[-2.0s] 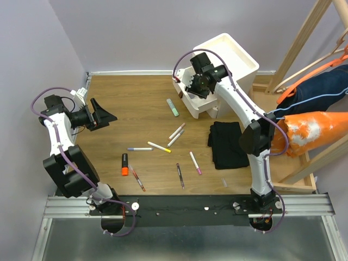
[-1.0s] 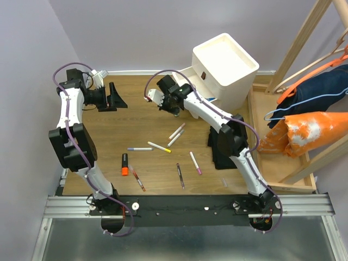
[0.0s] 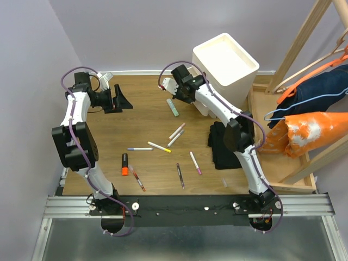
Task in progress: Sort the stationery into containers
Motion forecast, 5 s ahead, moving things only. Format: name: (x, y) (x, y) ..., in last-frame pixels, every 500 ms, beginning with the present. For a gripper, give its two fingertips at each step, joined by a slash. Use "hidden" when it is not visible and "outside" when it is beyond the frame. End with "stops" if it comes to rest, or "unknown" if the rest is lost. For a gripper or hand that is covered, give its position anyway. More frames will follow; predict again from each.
robot's left gripper: (123, 110)/(133, 106) (128, 111)/(137, 108) (128, 111)/(137, 108) (128, 111)/(138, 107) (128, 129)/(139, 122) (122, 129)/(136, 126) (133, 116)/(140, 112) (180, 79)/(183, 74) (192, 76)/(193, 72) (199, 80)/(200, 77) (201, 77)/(202, 74)
robot's right gripper: (188, 100)/(188, 100) (191, 95)/(191, 95) (199, 89)/(199, 89) (202, 87)/(202, 87) (183, 107)/(190, 97) (189, 112)/(197, 102) (193, 76)/(203, 67) (202, 66)/(216, 57) (204, 67)/(217, 58) stops

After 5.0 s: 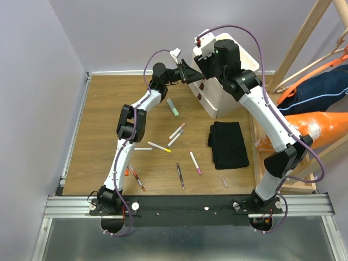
white top drawer: (211, 77) (211, 77) (211, 77) (210, 77) (206, 78) (201, 79) (197, 80) stops
robot's left gripper: (201, 77)/(202, 74) (201, 78)/(202, 76) (201, 77)/(202, 76) (197, 76)/(197, 76) (190, 74)/(190, 74) (182, 76)/(182, 76) (178, 78)/(178, 77) (154, 94)/(163, 90) (130, 119)/(143, 127) (99, 115)/(116, 113) (92, 117)/(108, 112)
robot's right gripper: (205, 66)/(218, 57) (204, 68)/(216, 59) (204, 68)/(215, 60) (204, 67)/(214, 60) (203, 66)/(212, 59) (201, 65)/(210, 58) (199, 65)/(210, 57) (196, 96)/(205, 85) (188, 130)/(190, 117) (156, 141)/(160, 132) (155, 145)/(158, 137)

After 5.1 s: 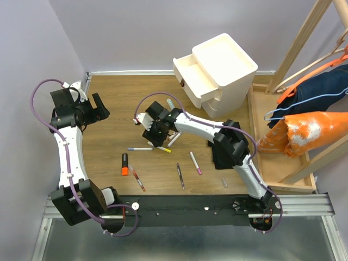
white marker with yellow cap: (159, 147) (160, 146) (173, 83) (186, 65) (191, 70) (193, 76) stops
pale green highlighter: (173, 108) (173, 108) (173, 108) (173, 108) (173, 108) (173, 108) (173, 108) (173, 108) (168, 110) (170, 83) (181, 58)
robot's left gripper: (92, 118)/(108, 112) (92, 118)/(108, 112) (95, 118)/(110, 112) (98, 116)/(112, 109) (98, 115)/(112, 108) (100, 117)/(114, 110) (103, 122)/(116, 115) (103, 123)/(116, 115) (102, 124)/(115, 116) (103, 123)/(115, 114) (105, 123)/(116, 114)
robot's right gripper: (155, 146)/(157, 138) (157, 145)/(157, 145) (161, 86)/(161, 86) (183, 59)/(183, 59) (176, 71)/(186, 63) (153, 108)/(163, 99) (158, 113)/(169, 106) (164, 111)/(175, 105) (167, 111)/(169, 110) (157, 97)/(157, 97) (184, 53)/(184, 53)

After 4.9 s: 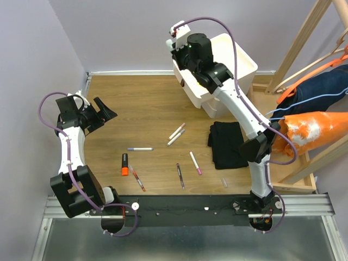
pale green highlighter: (175, 51) (196, 78) hidden hidden hidden hidden hidden hidden hidden hidden hidden
white marker with blue cap: (140, 149) (140, 149) (140, 149) (140, 149) (139, 147) (137, 142) (178, 53) (193, 64) hidden (194, 78) (194, 78)
robot's left gripper: (104, 122)/(116, 114) (106, 125)/(117, 116) (102, 122)/(115, 114) (95, 116)/(109, 109) (94, 120)/(108, 113) (95, 121)/(109, 114) (95, 120)/(108, 112) (95, 119)/(108, 111) (95, 119)/(108, 111) (96, 121)/(109, 113) (97, 124)/(111, 115)
robot's right gripper: (176, 55)/(176, 55) (188, 62)/(197, 57) (163, 99)/(167, 91) (146, 146)/(147, 138) (142, 154)/(143, 148) (142, 148)/(142, 148) (176, 54)/(176, 54) (195, 64)/(195, 64) (179, 80)/(187, 71) (172, 141)/(170, 135) (173, 143)/(171, 139)

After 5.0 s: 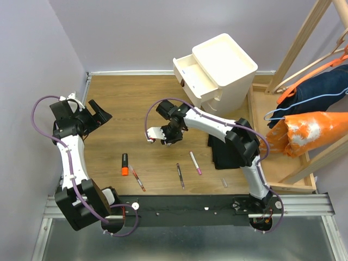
white marker with grey cap: (176, 138) (176, 138) (176, 137) (176, 137) (176, 139) hidden hidden hidden hidden (195, 72) (195, 72)
robot's left gripper: (97, 124)/(110, 115) (98, 125)/(110, 117) (98, 125)/(110, 117) (98, 124)/(110, 115) (98, 125)/(110, 116) (96, 119)/(108, 109) (95, 118)/(107, 109) (96, 118)/(108, 109) (98, 122)/(109, 112) stops
robot's right gripper: (172, 143)/(171, 140) (171, 146)/(170, 143) (170, 143)/(168, 139) (169, 144)/(167, 140) (167, 143)/(167, 143) (152, 101)/(152, 101) (169, 64)/(169, 64) (168, 70)/(174, 59) (168, 121)/(167, 114) (174, 134)/(172, 128) (173, 134)/(173, 132)

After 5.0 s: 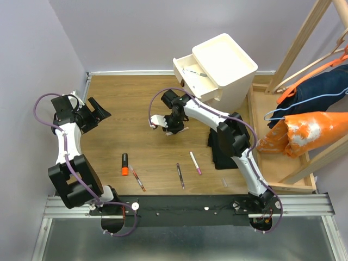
white marker with peach cap: (177, 131) (168, 95) (169, 50) hidden hidden hidden (191, 78) (191, 78) (191, 78) hidden (191, 78)
white marker with pink cap: (196, 163) (196, 163) (196, 163) (196, 163) (196, 163) (196, 163) (196, 163) (195, 163) (194, 161) (180, 113) (183, 71)
robot's left gripper: (98, 123)/(110, 114) (97, 122)/(109, 113) (98, 121)/(109, 112) (98, 121)/(109, 111) (97, 120)/(109, 111) (97, 121)/(109, 112) (102, 129)/(114, 120) (103, 131)/(114, 122) (103, 131)/(115, 122) (101, 127)/(113, 118) (107, 120)/(118, 112)
robot's right gripper: (173, 134)/(173, 132) (162, 115)/(162, 115) (166, 44)/(166, 44) (182, 53)/(182, 53) (179, 62)/(188, 53) (181, 111)/(190, 102) (193, 151)/(202, 147) (191, 160)/(200, 157) (195, 158)/(195, 158) (170, 122)/(170, 122) (192, 53)/(192, 53)

